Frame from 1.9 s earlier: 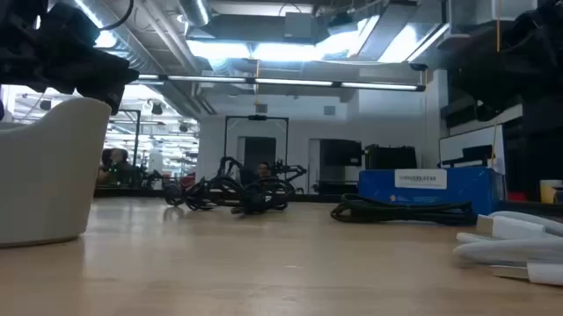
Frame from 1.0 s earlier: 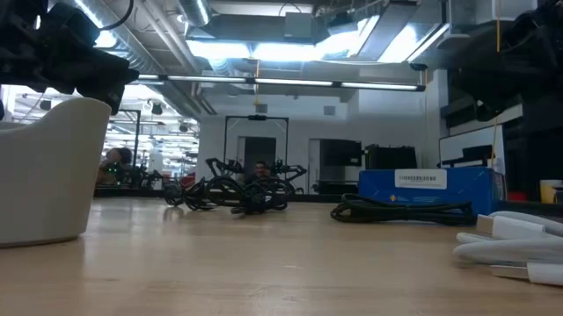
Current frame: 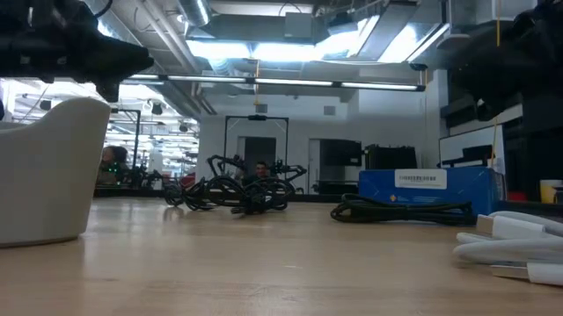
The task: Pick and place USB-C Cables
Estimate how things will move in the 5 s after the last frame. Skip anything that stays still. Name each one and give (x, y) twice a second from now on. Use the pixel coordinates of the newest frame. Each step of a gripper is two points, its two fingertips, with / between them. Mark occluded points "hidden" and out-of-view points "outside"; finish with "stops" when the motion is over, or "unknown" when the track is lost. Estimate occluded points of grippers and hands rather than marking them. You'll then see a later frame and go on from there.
long black cable bundle: (404, 211) (404, 211) (404, 211) (404, 211) (404, 211) (404, 211) (404, 211) (404, 211) (404, 211) (433, 212) (463, 213)
robot's left gripper: (153, 62)/(150, 55) outside outside outside (214, 2)/outside (218, 11)/(214, 2) (219, 11)/(216, 2) (219, 23)/(216, 14) (220, 31)/(217, 23) stops
robot's right gripper: (457, 44)/(443, 61) outside outside outside (423, 6)/(399, 26) (383, 75)/(370, 87) (307, 43)/(305, 53) (342, 120)/(338, 123) (356, 164)/(350, 165) (376, 184)/(370, 184) (407, 185)/(398, 188)

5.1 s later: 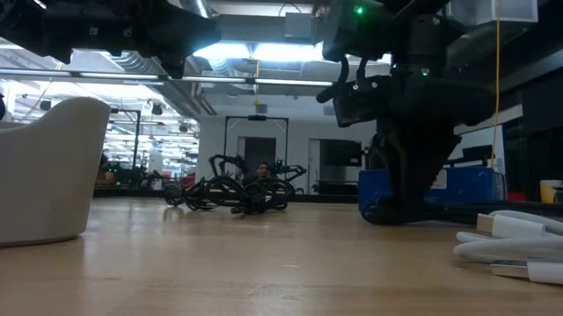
long black cable bundle: (466, 213) (466, 214) (370, 168) (247, 89) (140, 49) (57, 65) (20, 83) hidden hidden hidden hidden
robot's left gripper: (219, 35)/(216, 27) (220, 39)/(218, 31) (211, 10)/(209, 1) (178, 49)/(180, 46) (173, 58)/(176, 55) (168, 62)/(172, 60) stops
robot's right gripper: (409, 187)/(399, 190) (405, 202)/(400, 203) (337, 154)/(336, 154) outside outside outside outside outside outside outside outside

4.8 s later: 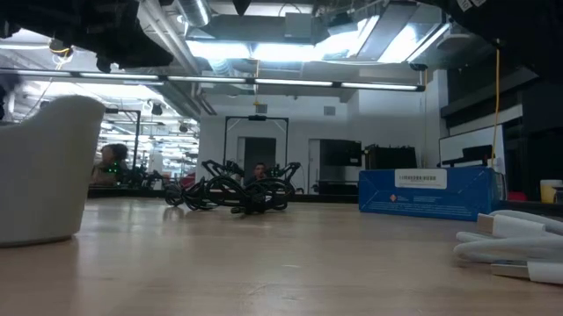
robot's left gripper: (168, 62)/(172, 60) (168, 62)/(172, 60) (169, 62)/(173, 59) (153, 87)/(157, 87) (146, 83)/(146, 81) (145, 109)/(144, 106) (142, 119)/(141, 117) (147, 102)/(143, 100) (147, 97)/(142, 95) stops
robot's right gripper: outside outside (211, 109)/(215, 108) (224, 140)/(228, 137) (185, 122)/(200, 129) (174, 146)/(190, 148) (187, 180)/(204, 179) (182, 183)/(200, 182) (184, 188)/(199, 187) (185, 193)/(200, 192) (194, 193)/(196, 193)

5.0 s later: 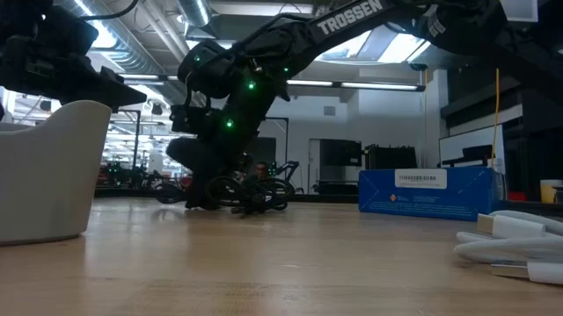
thin black coiled cable: (189, 193) (226, 140) (248, 108) hidden hidden hidden hidden hidden hidden hidden hidden
robot's left gripper: (145, 97)/(139, 95) (146, 98)/(141, 96) (152, 100)/(149, 99) stops
robot's right gripper: (194, 193)/(196, 193) (223, 132)/(223, 132) (233, 85)/(233, 86) outside outside outside (107, 43)/(118, 41) (337, 91)/(338, 89) (550, 73)/(526, 79) outside outside

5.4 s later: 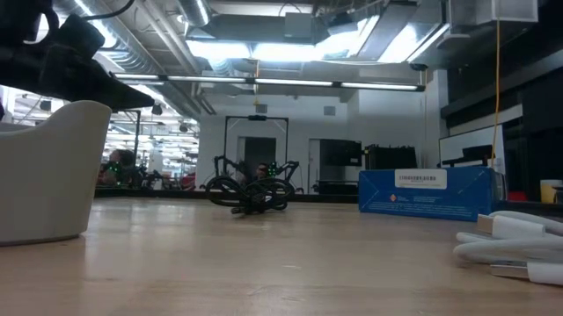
white coiled cable: hidden (354, 53) hidden hidden (49, 61) hidden hidden hidden hidden hidden hidden
robot's right gripper: outside (482, 124)/(478, 123) outside outside outside outside/(20, 41) (259, 117)/(265, 114) (377, 124)/(361, 124) (449, 166)/(422, 158) (401, 159)/(384, 151) (421, 157)/(414, 148)

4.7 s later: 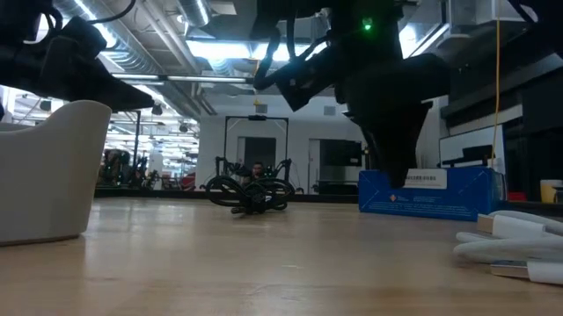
thick black coiled cable: (250, 195) (250, 195) (250, 195) (250, 195) (250, 195) (250, 195) (250, 195) (250, 195) (250, 195) (250, 195) (235, 195)
white USB-C cable bundle: (515, 248) (515, 248) (515, 248) (513, 246) (505, 241) hidden hidden hidden hidden hidden hidden
robot's right gripper: (399, 159)/(386, 151) (429, 133)/(427, 128) (498, 77)/(497, 99) outside (507, 191)/(505, 189) outside outside outside (143, 37)/(160, 48) (243, 131)/(245, 127) (250, 185)/(247, 178)

